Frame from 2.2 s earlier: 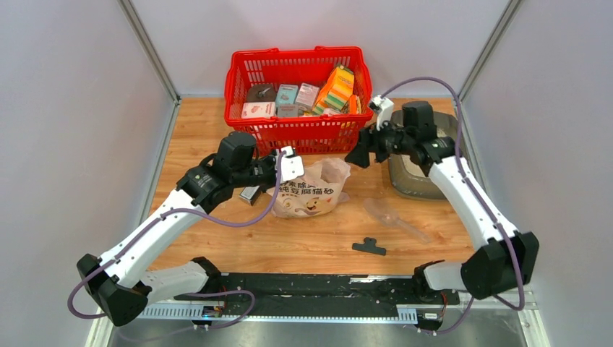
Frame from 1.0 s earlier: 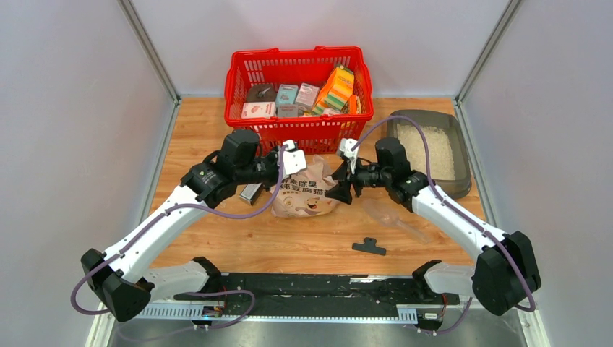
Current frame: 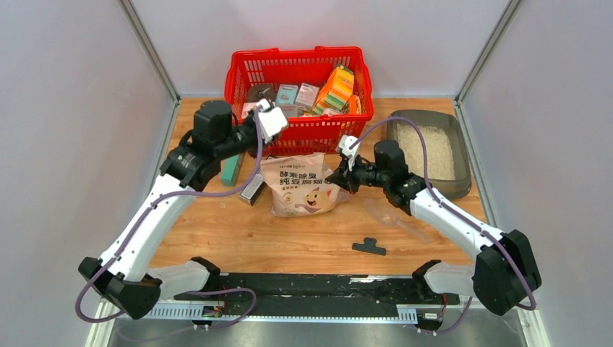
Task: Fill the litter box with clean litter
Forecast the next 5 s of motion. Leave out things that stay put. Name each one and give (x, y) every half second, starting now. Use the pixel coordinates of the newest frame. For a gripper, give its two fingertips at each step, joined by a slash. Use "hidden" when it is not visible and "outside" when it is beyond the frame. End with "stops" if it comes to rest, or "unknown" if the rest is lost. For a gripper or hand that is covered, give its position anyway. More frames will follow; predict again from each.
robot's left gripper: (278, 127)/(281, 134) (279, 140)/(279, 140) (296, 156)/(296, 156) (314, 163)/(314, 163) (323, 161)/(323, 161) (330, 161)/(330, 161) (334, 153)/(334, 153) (334, 156)/(334, 156) (339, 162)/(339, 162) stops
robot's right gripper: (326, 179)/(326, 179) (327, 180)/(327, 180) (328, 182)/(328, 182) (328, 182)/(328, 182) (329, 182)/(329, 182) (329, 180)/(329, 180) (330, 177)/(330, 177) (330, 176)/(330, 176) (333, 170)/(334, 169) (334, 175)/(340, 164) (331, 176)/(338, 161)

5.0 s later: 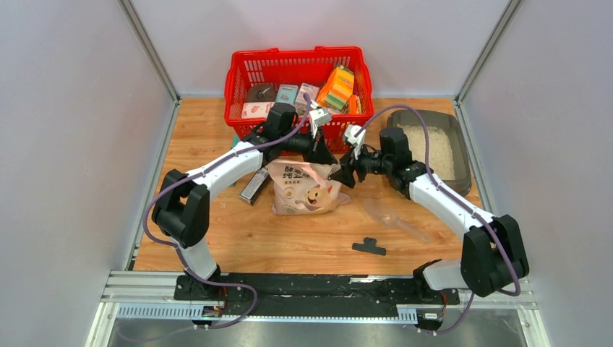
robot's left gripper: (338, 163)/(338, 163) (338, 161)/(338, 161) (333, 139)/(333, 139) (317, 139)/(317, 139) (326, 149)/(326, 149) (338, 153)/(338, 153) (340, 163)/(340, 163) (341, 163)/(341, 163) (340, 163)/(340, 163) (340, 165)/(340, 165) (326, 154)/(326, 154)

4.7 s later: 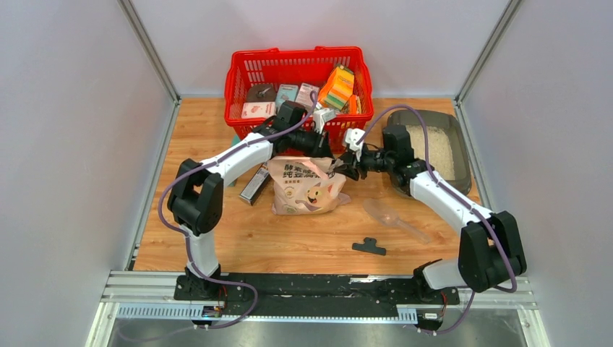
robot's left gripper: (337, 164)/(337, 164) (319, 144)/(319, 144) (316, 148)/(316, 148) (286, 145)/(286, 145) (262, 159)/(267, 166) (277, 169)/(282, 178) (286, 167)/(286, 167) (286, 184)/(286, 184) (287, 186)/(287, 186) (283, 195)/(284, 194) (265, 184)/(275, 187)
robot's right gripper: (333, 170)/(335, 162) (328, 171)/(330, 161) (326, 173)/(327, 160) (323, 174)/(325, 165) (324, 171)/(324, 170) (324, 171)/(324, 171) (326, 172)/(326, 172) (327, 183)/(327, 183) (326, 182)/(326, 182) (326, 197)/(326, 197) (326, 193)/(326, 193)

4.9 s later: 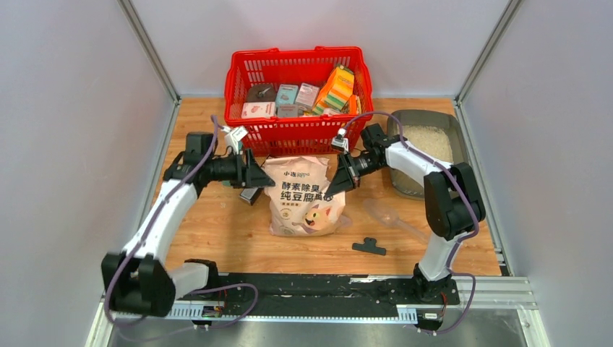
robot's left gripper: (267, 184)/(275, 183) (276, 180)/(285, 186) (283, 175)/(288, 177) (285, 175)/(285, 175) (284, 178)/(284, 178) (277, 185)/(277, 185) (278, 198)/(279, 193) (249, 174)/(260, 182) (248, 177)/(262, 185) (266, 183)/(276, 186) (282, 180)/(282, 180)

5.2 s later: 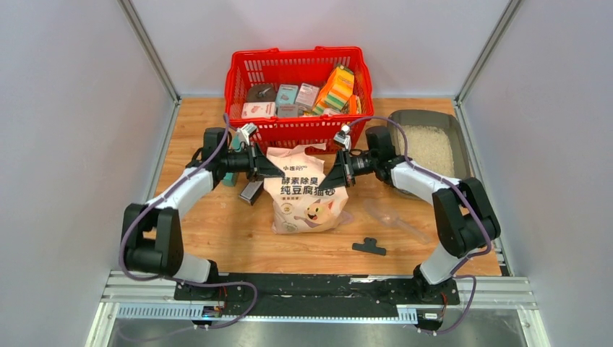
robot's left gripper: (283, 174)/(283, 174) (281, 178)/(281, 178) (256, 167)/(265, 177) (299, 177)/(297, 199) (309, 183)/(305, 204) (308, 185)/(304, 205) (267, 157)/(281, 175) (277, 181)/(286, 184) (285, 180)/(285, 180) (281, 180)/(281, 180) (278, 180)/(278, 180)
robot's right gripper: (319, 187)/(319, 187) (320, 189)/(320, 189) (322, 196)/(322, 196) (321, 195)/(321, 195) (327, 195)/(329, 198) (327, 193)/(327, 193) (328, 191)/(328, 191) (328, 193)/(333, 192) (323, 193)/(329, 189) (322, 190)/(323, 190) (320, 193)/(320, 193)

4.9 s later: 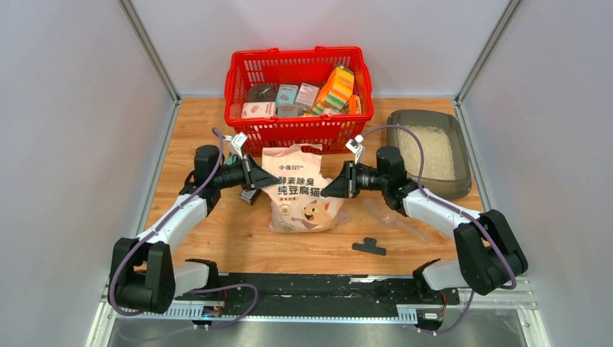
robot's left gripper: (278, 180)/(278, 180) (276, 188)/(276, 188) (275, 192)/(275, 192) (257, 180)/(264, 182) (295, 178)/(294, 199) (312, 189)/(306, 211) (310, 191)/(308, 204) (310, 198)/(310, 199) stops
robot's right gripper: (320, 193)/(321, 193) (319, 191)/(319, 191) (319, 193)/(319, 193) (319, 193)/(319, 193) (320, 195)/(320, 195) (320, 194)/(320, 194) (323, 195)/(323, 195) (328, 193)/(328, 193) (343, 183)/(347, 169) (327, 210)/(325, 187) (326, 207)/(325, 193)

